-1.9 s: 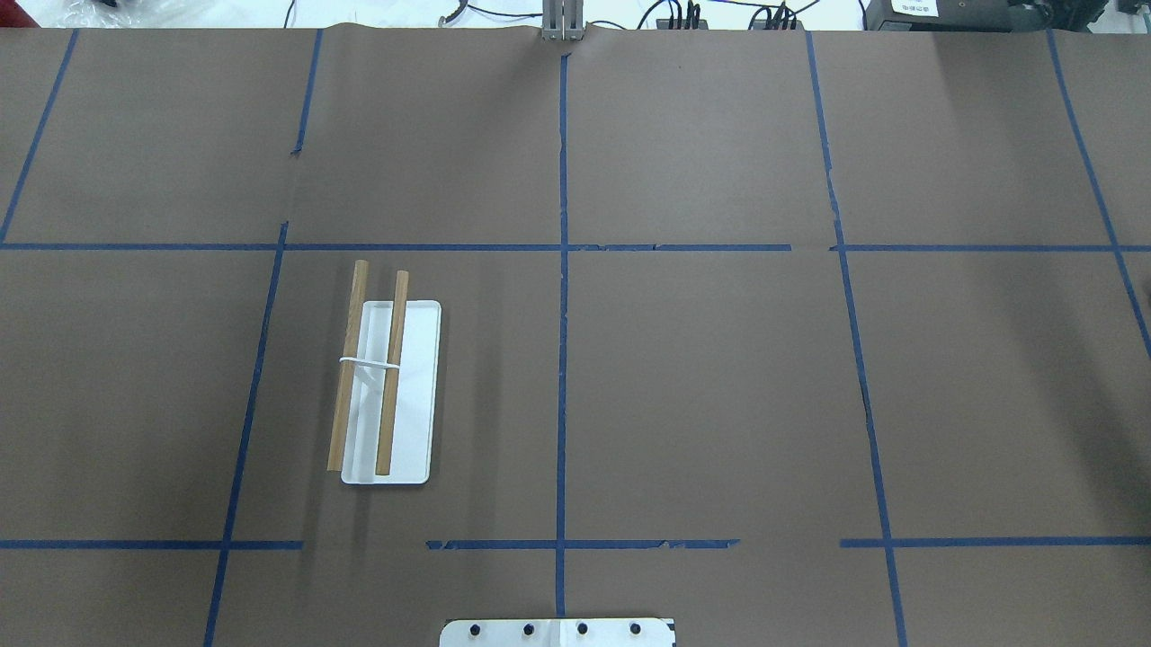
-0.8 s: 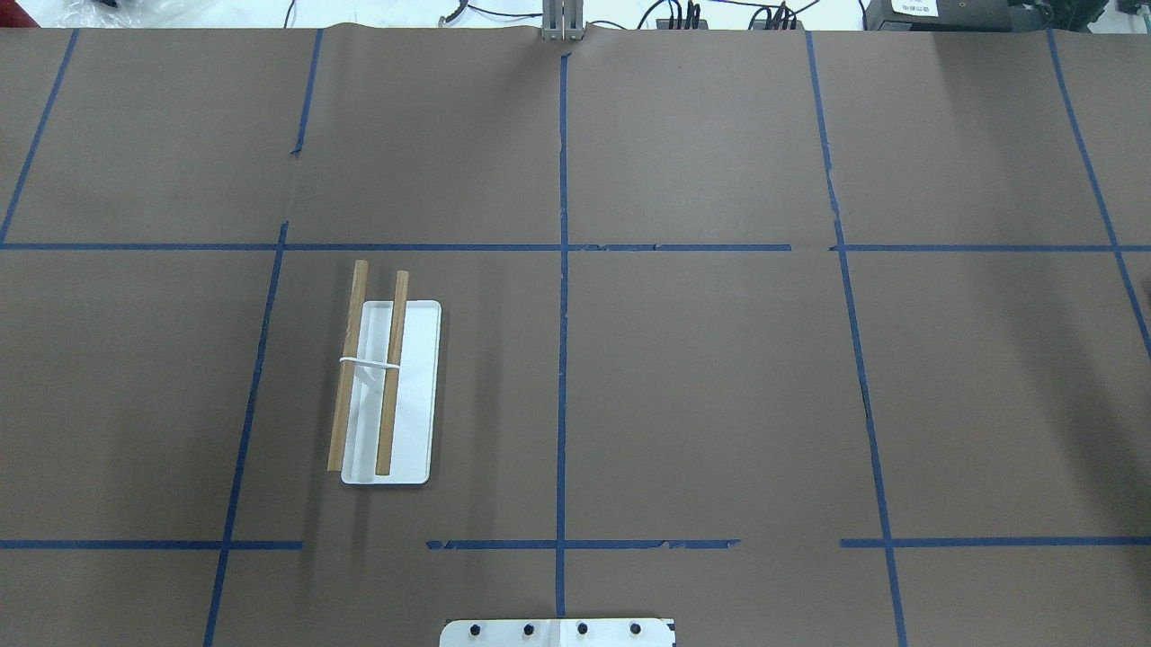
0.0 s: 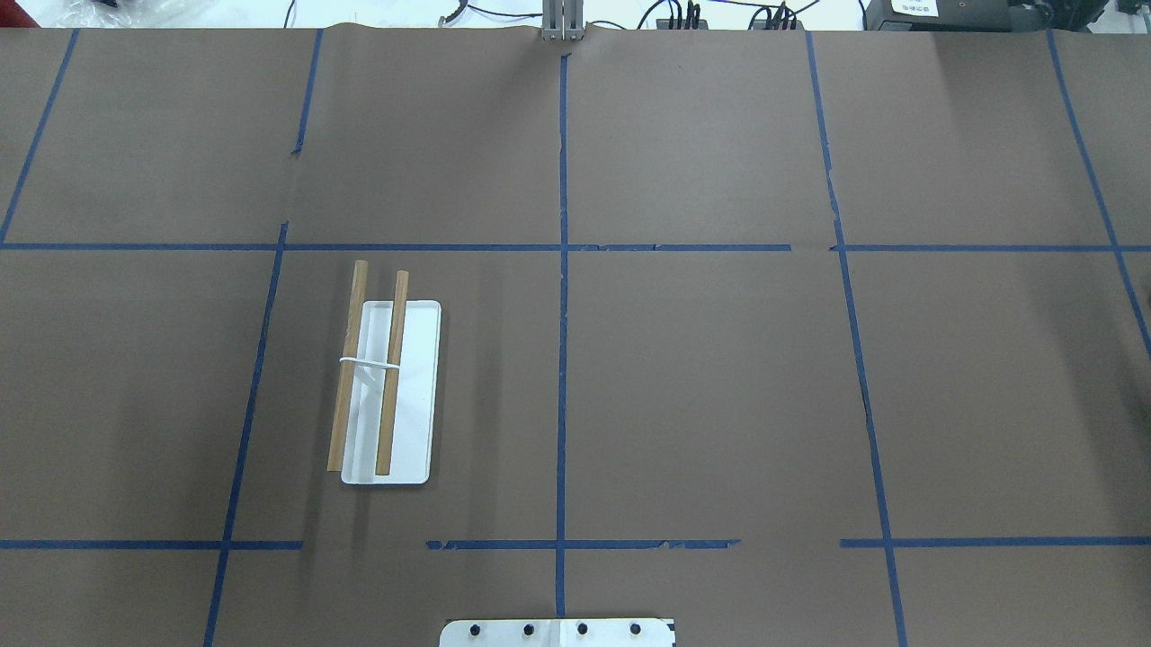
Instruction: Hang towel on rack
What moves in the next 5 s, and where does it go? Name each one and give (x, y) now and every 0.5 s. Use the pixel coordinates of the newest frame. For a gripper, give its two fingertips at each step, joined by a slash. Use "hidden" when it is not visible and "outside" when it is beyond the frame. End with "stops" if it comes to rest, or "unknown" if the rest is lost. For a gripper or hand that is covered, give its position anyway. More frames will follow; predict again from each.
purple towel: hidden hidden hidden hidden hidden hidden hidden hidden (1144, 286) (1128, 244) (1036, 210)
robot's left gripper: outside outside outside outside outside outside outside outside outside outside outside/(14, 139)
robot's right gripper: outside outside outside outside outside outside outside outside outside outside (1118, 158)/(1118, 158)

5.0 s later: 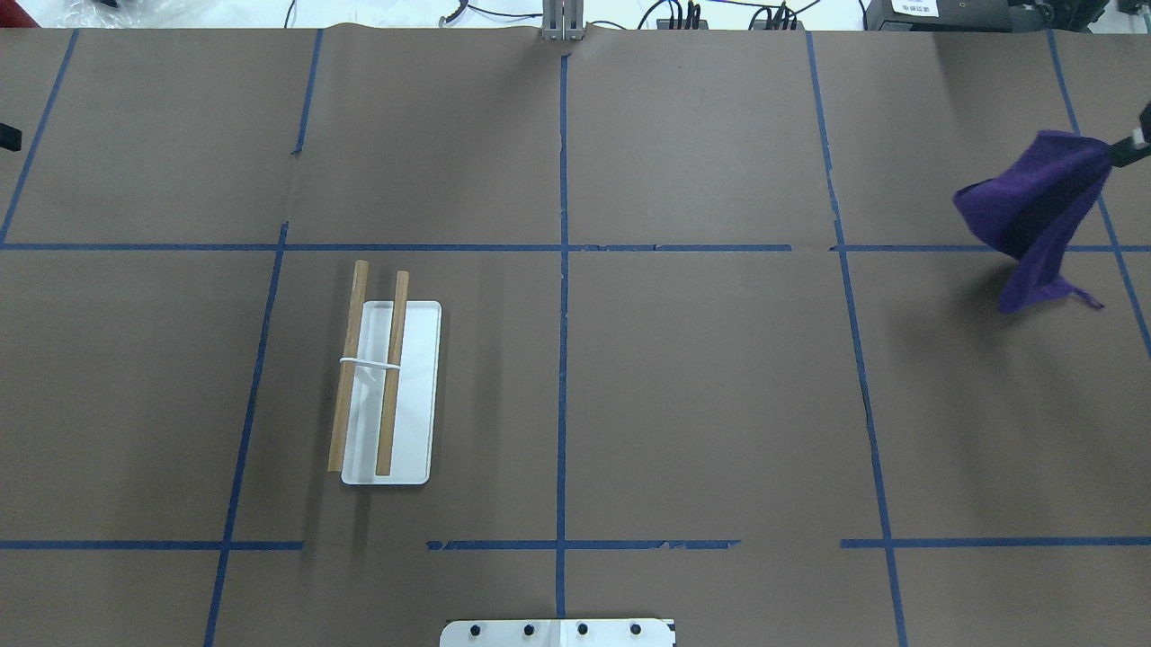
purple towel: (1036, 210) (826, 207) (694, 252) (585, 289) (563, 292) (546, 293) (541, 293) (541, 294) (539, 295) (531, 293) (507, 310)
robot's left gripper: outside/(14, 139) (148, 155)/(211, 118) (264, 160)/(326, 105) (376, 208)/(431, 138) (447, 236)/(499, 160) (482, 253)/(534, 174) (507, 264)/(551, 197) (531, 243)/(540, 229) (534, 238)/(537, 234) (529, 240)/(531, 237) (485, 263)/(488, 260)
robot's right gripper: (1118, 158)/(1118, 158) (907, 119)/(907, 119) (727, 153)/(727, 153) (610, 200)/(610, 200) (554, 205)/(554, 205) (535, 204)/(535, 204) (532, 203)/(532, 203) (527, 205)/(527, 205) (517, 204)/(532, 206) (553, 206)/(581, 210) (687, 165)/(734, 178)

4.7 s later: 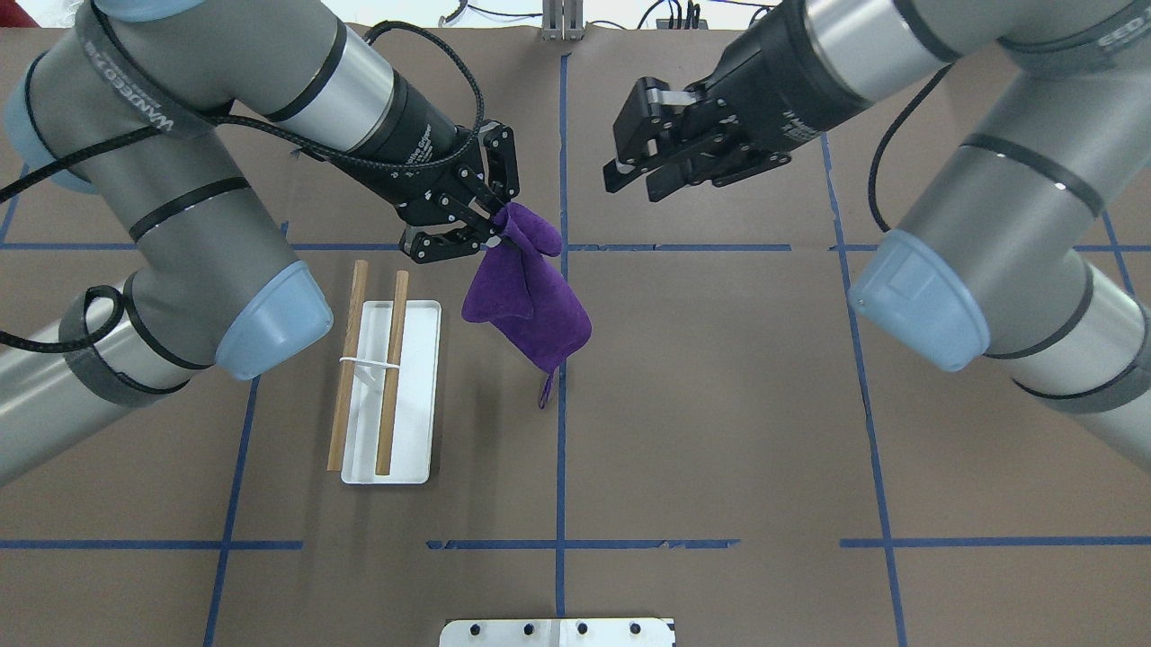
purple towel: (527, 293) (491, 323) (455, 352) (417, 341) (381, 329) (360, 321) (373, 326) (391, 331) stops
robot's left gripper: (518, 245)/(520, 241) (457, 284)/(461, 282) (419, 327)/(423, 326) (365, 332)/(369, 331) (297, 302)/(300, 301) (249, 300)/(252, 300) (235, 310)/(255, 307) (201, 310)/(267, 299) (146, 248)/(209, 247) outside/(47, 173) outside
robot's right gripper: (606, 185)/(644, 193) (725, 163)/(778, 178) (745, 164)/(810, 179) (749, 164)/(818, 179) (750, 163)/(819, 177) (751, 161)/(821, 175) (754, 159)/(824, 172) (769, 147)/(839, 163) (883, 126)/(950, 145) (1021, 130)/(1086, 134) outside

